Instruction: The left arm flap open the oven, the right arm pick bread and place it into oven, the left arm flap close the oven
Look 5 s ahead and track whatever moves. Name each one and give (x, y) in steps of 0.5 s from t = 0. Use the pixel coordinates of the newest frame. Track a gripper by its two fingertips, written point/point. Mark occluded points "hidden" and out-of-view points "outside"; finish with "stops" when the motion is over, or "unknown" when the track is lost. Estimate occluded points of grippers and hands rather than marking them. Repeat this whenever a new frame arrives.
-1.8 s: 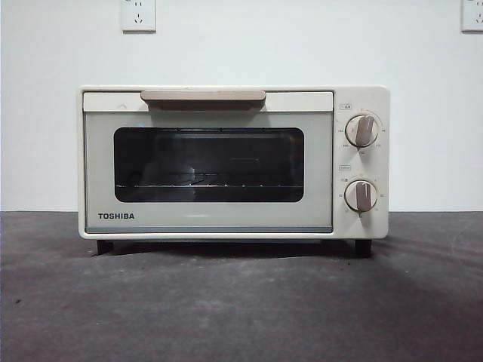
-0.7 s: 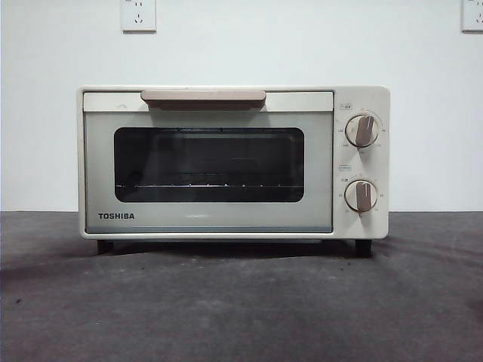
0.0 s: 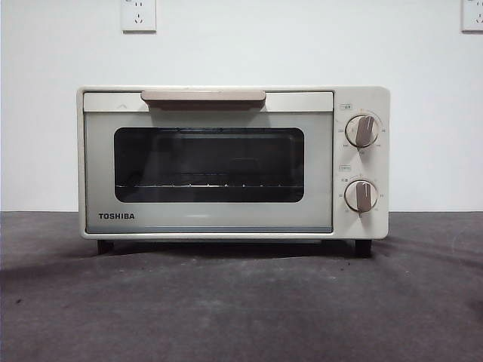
oven door with glass window: (208, 162) (208, 162) (208, 162) (208, 162) (208, 162) (208, 162) (208, 162) (208, 162) (206, 162) (202, 167) (197, 184)
golden bread: hidden hidden hidden hidden hidden (479, 97) (481, 15) (481, 11) hidden hidden hidden
left gripper: outside outside (21, 6)/(25, 2) (21, 6)/(25, 2) (21, 6)/(25, 2) outside (187, 69)/(194, 63) (188, 94)/(195, 89) (184, 101)/(191, 96) (175, 121)/(183, 115) (160, 167)/(169, 161)

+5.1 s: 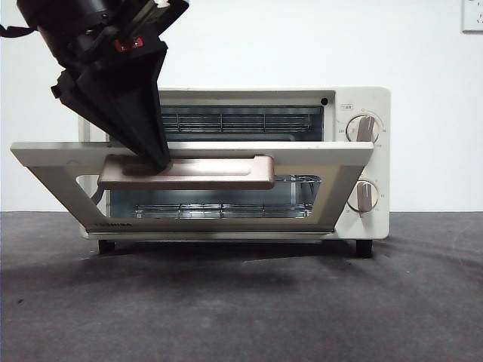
oven door with glass window: (197, 186) (194, 248) (195, 257) stops
golden bread: hidden hidden (457, 8) (331, 86) (253, 142) (254, 155) (267, 159) (273, 170) stops
left gripper: (160, 170)/(169, 164) (146, 207)/(158, 200) (110, 110)/(122, 103) outside outside outside outside outside outside (39, 137)/(54, 127) (41, 185)/(55, 175)
right gripper: outside outside outside outside (256, 121)/(273, 136) (258, 137)/(274, 151) (254, 134)/(285, 156) (234, 129)/(285, 167) (225, 85)/(283, 130) (339, 24)/(380, 60) outside

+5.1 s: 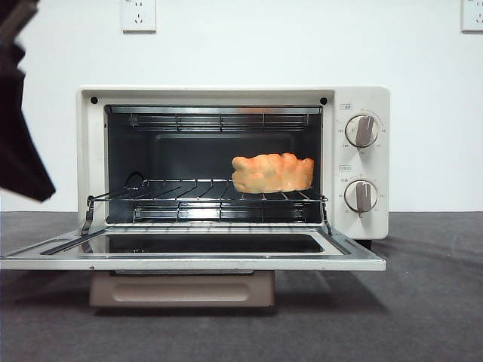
oven door with glass window: (195, 257) (195, 257) (195, 257) (195, 257) (195, 250) (197, 201) (204, 167) (208, 162) stops
golden bread: (272, 173) (272, 173) (272, 173) (272, 173) (272, 172) (272, 164) (271, 162) (270, 166) stops
left gripper: (41, 201)/(55, 192) (24, 232)/(35, 222) outside (0, 289)/(4, 285) (5, 291)/(13, 283) (40, 233)/(46, 227) (80, 155)/(84, 150) (105, 89)/(108, 85) outside outside outside

